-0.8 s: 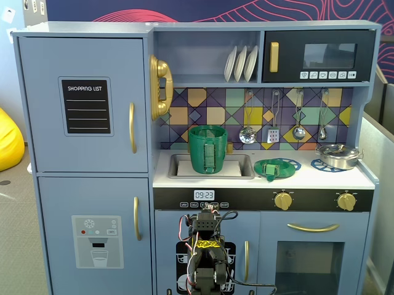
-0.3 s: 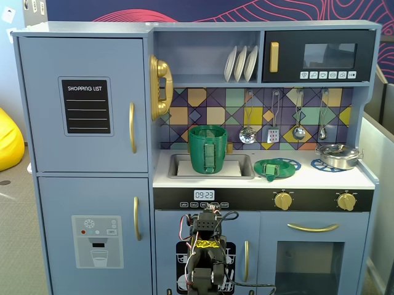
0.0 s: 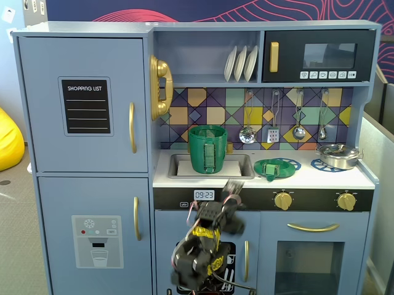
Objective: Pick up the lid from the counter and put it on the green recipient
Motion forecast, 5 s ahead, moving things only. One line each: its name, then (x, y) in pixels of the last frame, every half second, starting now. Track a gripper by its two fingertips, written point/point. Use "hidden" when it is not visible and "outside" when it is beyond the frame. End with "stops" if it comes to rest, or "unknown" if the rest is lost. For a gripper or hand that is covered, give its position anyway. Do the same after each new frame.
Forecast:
round green lid: (275, 168) (275, 168) (275, 168) (267, 153) (259, 138) (226, 122) (209, 123) (208, 126) (208, 128) stops
black robot gripper: (231, 218)/(239, 219) (252, 174)/(271, 175) (263, 171)/(279, 171) (257, 156)/(270, 156) (250, 140)/(261, 141) (219, 124)/(230, 125) (204, 125)/(215, 125) (203, 127)/(215, 128) (203, 130)/(218, 130) (204, 136)/(221, 136) (207, 169)/(220, 169)

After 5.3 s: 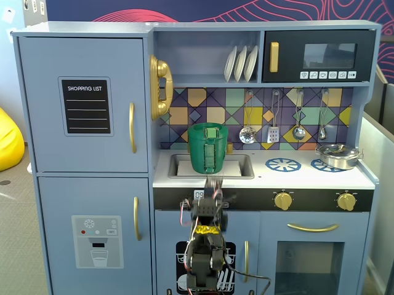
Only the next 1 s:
black robot gripper: (209, 209)/(217, 209) (209, 226)/(213, 226) (208, 226)/(213, 226)

